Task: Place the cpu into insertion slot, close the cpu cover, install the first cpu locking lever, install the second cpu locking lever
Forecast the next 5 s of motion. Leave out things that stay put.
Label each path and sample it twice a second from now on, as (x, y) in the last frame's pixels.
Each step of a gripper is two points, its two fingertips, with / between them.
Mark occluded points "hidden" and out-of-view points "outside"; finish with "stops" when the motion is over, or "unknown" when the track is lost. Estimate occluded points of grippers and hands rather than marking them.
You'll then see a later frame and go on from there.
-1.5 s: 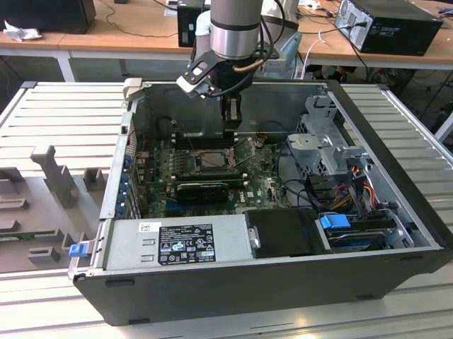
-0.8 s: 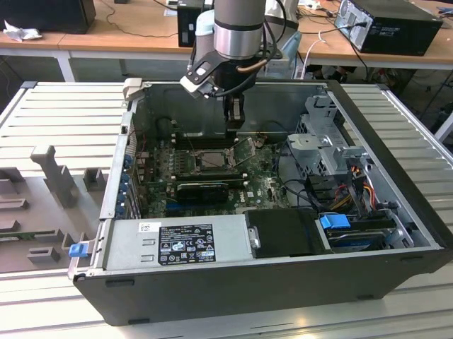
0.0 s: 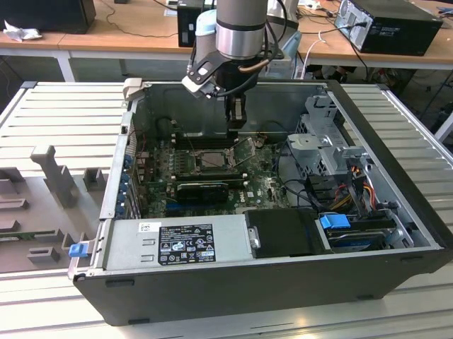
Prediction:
gripper: (232, 139)/(232, 139) (233, 139)/(233, 139) (233, 138)/(233, 138) (233, 137)/(233, 137) (234, 137)/(234, 137) (235, 136)/(235, 136) (241, 136)/(241, 136) (247, 136)/(247, 136) (248, 136)/(248, 136) (255, 138)/(255, 138) (262, 142)/(262, 142)

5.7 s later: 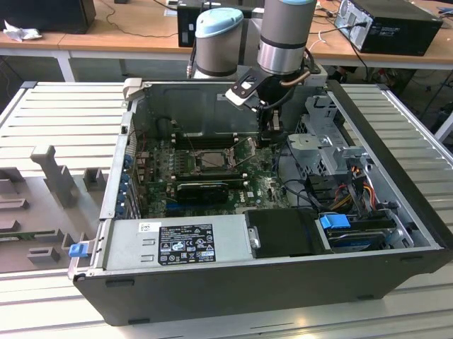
metal CPU socket cover: (243, 151) (242, 151) (241, 150) (240, 150) (240, 150) (240, 150) (240, 149) (238, 149) (234, 148) (228, 151) (222, 155)
gripper: (262, 147)/(262, 147) (259, 148)/(259, 148) (257, 148)/(257, 148) (255, 148)/(255, 148) (254, 148)/(254, 148) (254, 148)/(254, 148) (254, 148)/(254, 148) (254, 148)/(253, 148) (249, 149)/(248, 148) (237, 149)/(237, 149) (228, 151)/(228, 151)

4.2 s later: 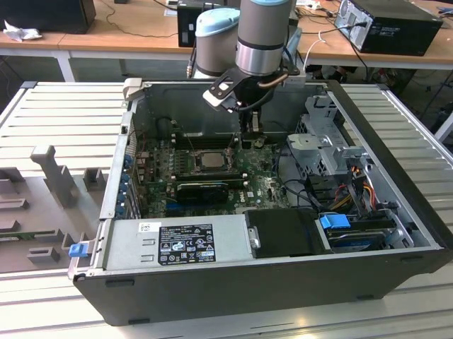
metal CPU socket cover: (232, 148) (226, 153) (219, 157) (214, 160) stops
gripper: (246, 149)/(246, 149) (232, 149)/(232, 149) (228, 152)/(228, 152) (219, 155)/(219, 155) (216, 156)/(216, 155) (213, 156)/(213, 155) (211, 155)/(211, 155) (211, 155)/(211, 155) (211, 153)/(211, 153) stops

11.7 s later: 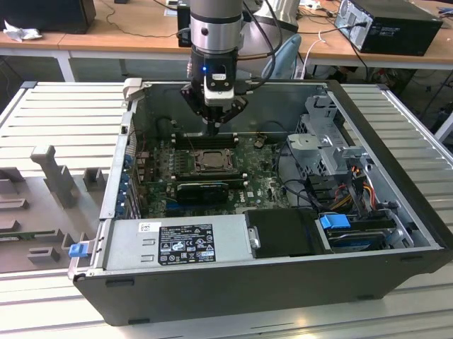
gripper: (213, 136)/(213, 136) (213, 136)/(213, 136) (213, 136)/(213, 136) (213, 136)/(213, 136) (213, 136)/(213, 136) (213, 136)/(213, 136) (213, 136)/(213, 136) (213, 136)/(212, 136) (208, 136)/(208, 136) (202, 136)/(202, 136) (198, 136)/(198, 136)

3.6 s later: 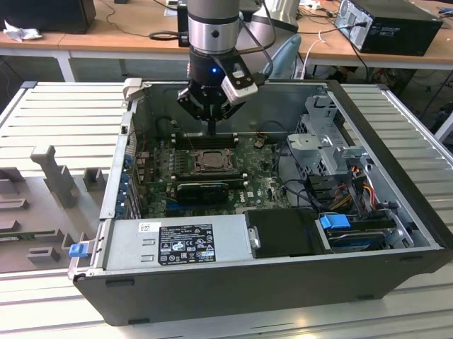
gripper: (212, 136)/(212, 136) (208, 136)/(207, 136) (201, 136)/(201, 136) (198, 136)/(197, 136) (192, 136)/(192, 136) (183, 137)/(183, 137) (178, 139)/(178, 139) (177, 136)/(177, 136) (179, 135)/(179, 135) (181, 135)/(181, 135) (183, 135)/(183, 135)

